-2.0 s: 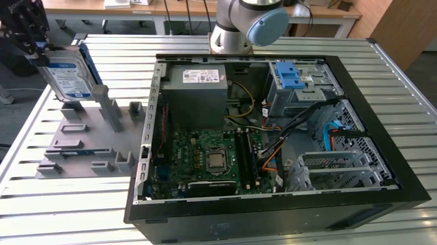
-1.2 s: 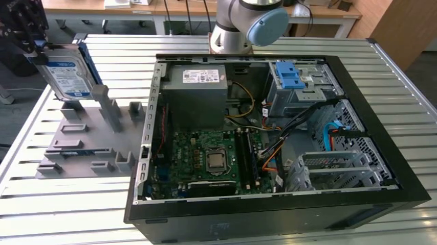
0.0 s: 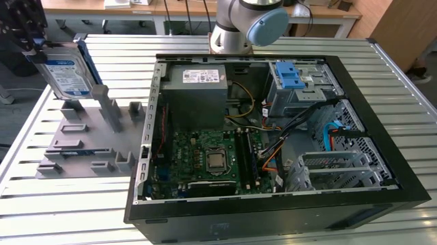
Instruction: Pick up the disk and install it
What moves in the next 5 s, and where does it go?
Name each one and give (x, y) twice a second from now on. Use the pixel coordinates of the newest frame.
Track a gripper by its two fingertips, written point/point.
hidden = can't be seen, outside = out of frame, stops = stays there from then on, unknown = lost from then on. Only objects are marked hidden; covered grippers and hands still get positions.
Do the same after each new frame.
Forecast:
hard disk in blue caddy: (69, 71) (68, 70) (68, 69) (67, 68) (66, 66) (65, 64) (64, 63) (63, 61) (62, 60) stops
gripper: (46, 54)/(41, 62) (45, 52)/(40, 61) (45, 51)/(39, 59) (44, 49)/(38, 58) (42, 48)/(37, 56) (41, 46)/(35, 54) (40, 44)/(34, 52) (39, 42)/(33, 50) (38, 40)/(32, 49) (37, 39)/(31, 47) (36, 37)/(30, 45)

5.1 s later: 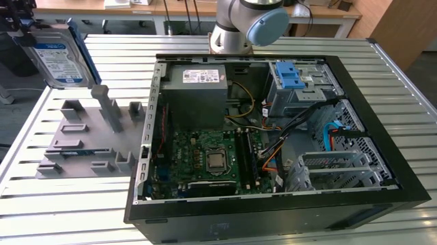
hard disk in blue caddy: (61, 57) (60, 56) (60, 54) (59, 53) (58, 52) (58, 51) (57, 50) (56, 48) (55, 47) (55, 45) (53, 43)
gripper: (36, 37)/(29, 45) (35, 36)/(28, 44) (34, 34)/(27, 42) (33, 32)/(26, 41) (32, 31)/(25, 39) (31, 30)/(25, 38) (31, 29)/(24, 37) (30, 28)/(23, 36) (29, 26)/(22, 34) (28, 24)/(21, 32) (26, 22)/(19, 30)

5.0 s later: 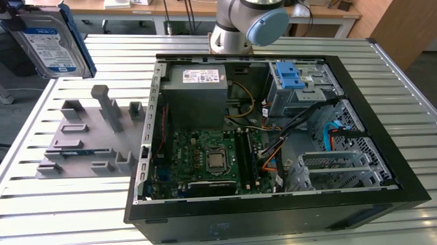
hard disk in blue caddy: (53, 43) (53, 42) (52, 41) (52, 41) (52, 40) (51, 39) (51, 38) (48, 34) (46, 30) (44, 25) (41, 20)
gripper: (26, 22)/(19, 30) (25, 20)/(18, 28) (25, 20)/(17, 27) (24, 19)/(17, 27) (24, 19)/(17, 26) (24, 18)/(16, 26) (23, 16)/(15, 24) (21, 13)/(13, 21) (18, 8)/(10, 16) (14, 2)/(6, 10) outside/(0, 2)

